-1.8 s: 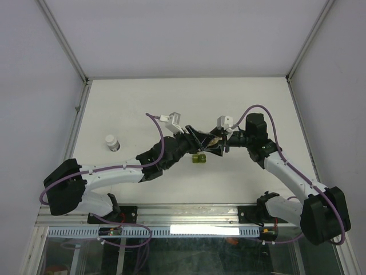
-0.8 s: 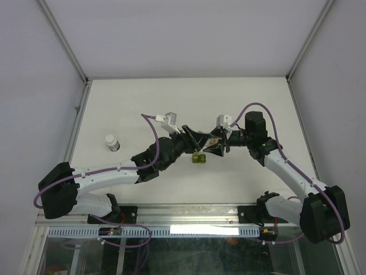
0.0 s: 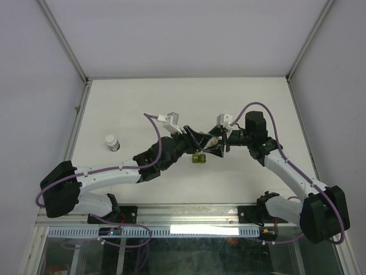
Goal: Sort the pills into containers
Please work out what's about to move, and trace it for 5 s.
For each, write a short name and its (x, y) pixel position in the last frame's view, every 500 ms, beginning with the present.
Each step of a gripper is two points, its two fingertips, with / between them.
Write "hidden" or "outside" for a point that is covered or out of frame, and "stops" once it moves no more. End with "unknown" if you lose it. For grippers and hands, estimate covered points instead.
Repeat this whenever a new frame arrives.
bottle cap with orange centre: (202, 135) (202, 135) (202, 135) (201, 135) (201, 135) (202, 140) (202, 143) (202, 143) (203, 141) (203, 138) (203, 137)
robot's left gripper: (203, 136)/(210, 136) (203, 137)/(210, 136) (203, 137)/(210, 136) (203, 137)/(210, 136) (197, 138)/(211, 138) (188, 138)/(200, 157) (195, 137)/(201, 159) (202, 139)/(205, 153) (204, 140)/(205, 147) (202, 136)/(206, 139) (194, 138)/(206, 144)
robot's right gripper: (203, 149)/(204, 136) (202, 148)/(204, 137) (202, 150)/(204, 136) (202, 149)/(203, 137) (203, 149)/(203, 138) (205, 153)/(204, 142) (206, 156)/(204, 145) (206, 156)/(204, 146) (206, 156)/(205, 146) (206, 151)/(206, 141) (205, 150)/(205, 140)

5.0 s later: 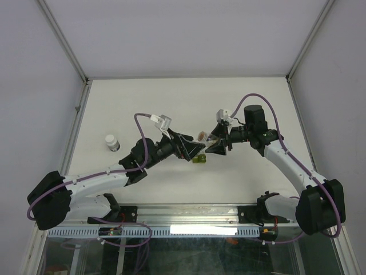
robot's left gripper: (193, 138)/(205, 144) (194, 138)/(201, 159) (202, 133)/(206, 148) (203, 139)/(205, 147) (202, 141)/(207, 144) (194, 138)/(206, 145) (192, 137)/(199, 157) (201, 133)/(205, 154) (204, 138)/(205, 147) (203, 138)/(206, 143) (197, 137)/(211, 142)

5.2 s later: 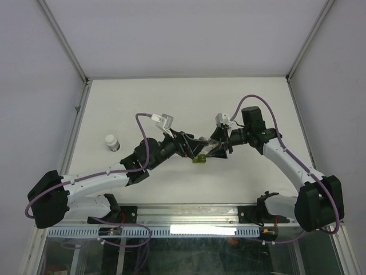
robot's left gripper: (194, 136)/(207, 141) (186, 128)/(197, 145) (189, 129)/(195, 148) (191, 133)/(196, 155) (199, 132)/(203, 149) (201, 132)/(204, 146) (204, 136)/(205, 143) (203, 137)/(206, 139) (194, 133)/(206, 138) (191, 134)/(198, 156) (199, 132)/(203, 149)

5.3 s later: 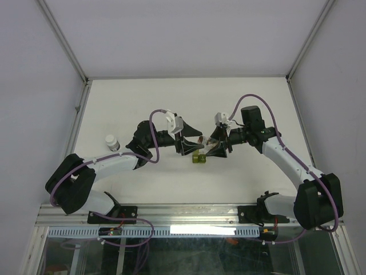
robot's left gripper: (202, 134)/(204, 145) (202, 136)/(204, 142) (204, 136)/(209, 138) (198, 131)/(207, 134) (193, 134)/(202, 153) (201, 134)/(204, 151) (204, 137)/(205, 143) (202, 137)/(204, 142) (185, 129)/(190, 129) (140, 139)/(146, 136) (134, 141)/(147, 133)

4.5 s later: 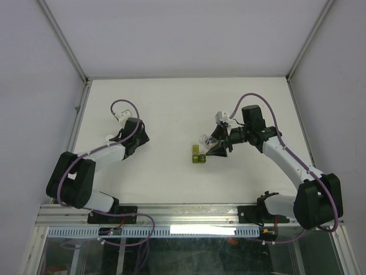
clear pill bottle: (210, 143) (214, 138) (214, 138) (213, 144) (210, 151) (210, 152) (210, 151) (208, 152) (207, 153) (206, 154) hidden
robot's left gripper: (139, 139)/(146, 136) (134, 140)/(148, 132) (147, 123)/(161, 121) (142, 129)/(157, 134) (139, 133)/(156, 137) stops
robot's right gripper: (206, 153)/(205, 143) (209, 149)/(209, 140) (215, 141)/(217, 130) (212, 157)/(213, 147) (209, 161)/(210, 151) (212, 159)/(212, 150) (215, 156)/(215, 146) (213, 161)/(213, 151) (211, 163)/(211, 154) stops

